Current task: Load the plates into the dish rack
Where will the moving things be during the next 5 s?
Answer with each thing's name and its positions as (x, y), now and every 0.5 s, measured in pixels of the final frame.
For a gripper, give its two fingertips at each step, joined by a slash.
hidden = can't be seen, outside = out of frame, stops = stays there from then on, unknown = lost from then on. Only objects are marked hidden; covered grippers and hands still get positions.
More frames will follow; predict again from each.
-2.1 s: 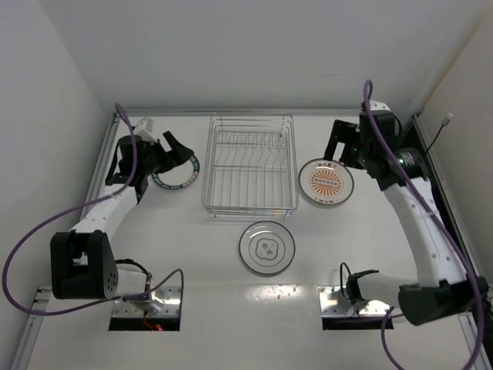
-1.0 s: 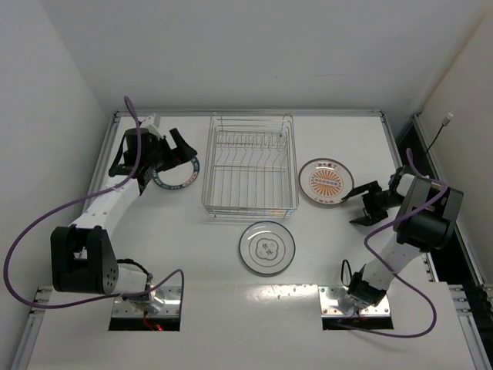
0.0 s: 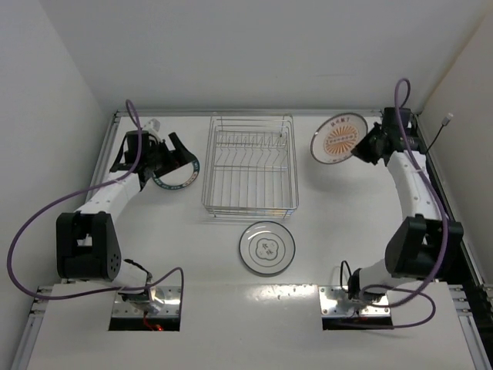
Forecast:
orange sunburst plate: (339, 139) (315, 131) (293, 131) (291, 130) (292, 131) (290, 133) (283, 138) stops
green-rimmed plate: (176, 170) (176, 170) (176, 170) (176, 170) (176, 170) (176, 170) (176, 170) (176, 170) (177, 169) (189, 162) (207, 153)
robot's left gripper: (177, 166)/(194, 157) (175, 167)/(193, 158) (174, 168)/(192, 158) (174, 169)/(192, 160) (174, 169)/(192, 160) (174, 169)/(192, 160) (173, 169)/(191, 159) (139, 177)/(157, 160) (156, 185)/(163, 170) (167, 178)/(167, 178) (165, 148)/(165, 148)
robot's right gripper: (353, 151)/(354, 151) (322, 132)/(322, 132) (310, 134)/(310, 134) (308, 131)/(308, 131) (307, 131)/(307, 131) (310, 132)/(310, 132) (290, 142)/(291, 142) (296, 118)/(313, 121) (328, 144)/(348, 148) (341, 153)/(362, 157) (284, 172)/(301, 167)

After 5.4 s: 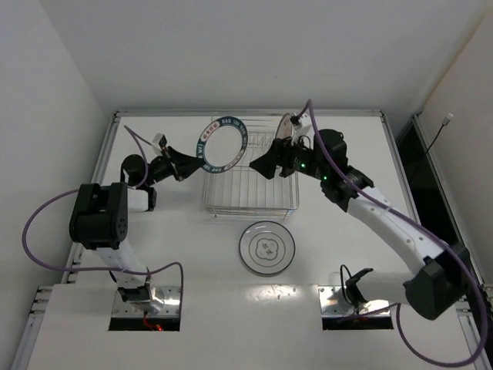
green-rimmed plate: (222, 145) (244, 158) (272, 137) (283, 135) (277, 139) (273, 144) stops
robot's left gripper: (205, 160)/(205, 160) (225, 171)/(225, 171) (213, 168)/(208, 152) (207, 167)/(201, 150) (200, 164)/(194, 147) (195, 163)/(188, 146) (195, 164)/(188, 147) (177, 141)/(186, 135) (174, 151)/(188, 144) (176, 154)/(189, 146) (178, 155)/(190, 147)
robot's right gripper: (252, 163)/(265, 159) (252, 153)/(255, 153) (284, 133)/(285, 133) (292, 128)/(292, 128) (282, 133)/(282, 133) (274, 137)/(286, 136) (318, 183)/(338, 183) (303, 248)/(316, 252) (298, 250)/(306, 257) (291, 246)/(300, 255) (289, 246)/(289, 246)

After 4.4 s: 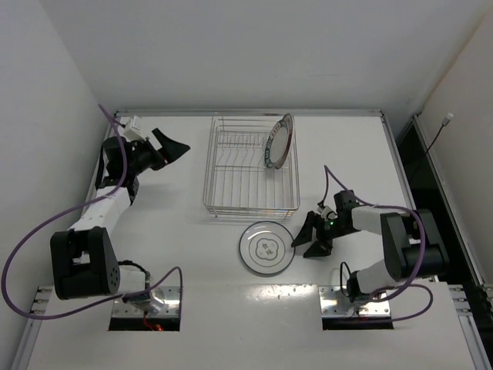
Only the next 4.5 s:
white plate with thin dark outline: (267, 247) (267, 247) (271, 244) (301, 234) (325, 152) (289, 127) (277, 126) (268, 138) (266, 142) (268, 143)
robot's left gripper: (175, 153)/(189, 146) (177, 155)/(190, 147) (178, 156)/(191, 148) (178, 156)/(191, 148) (178, 157)/(190, 148) (178, 160)/(191, 151) (178, 161)/(191, 151) (179, 163)/(192, 153) (178, 162)/(191, 152) (166, 159)/(183, 149)
robot's right gripper: (292, 246)/(302, 255) (288, 245)/(290, 248) (295, 245)/(295, 245) (320, 240)/(320, 240) (349, 157)/(349, 157) (296, 119)/(296, 119) (290, 124)/(290, 124) (274, 136)/(274, 136) (271, 131)/(291, 131) (298, 183)/(323, 180)

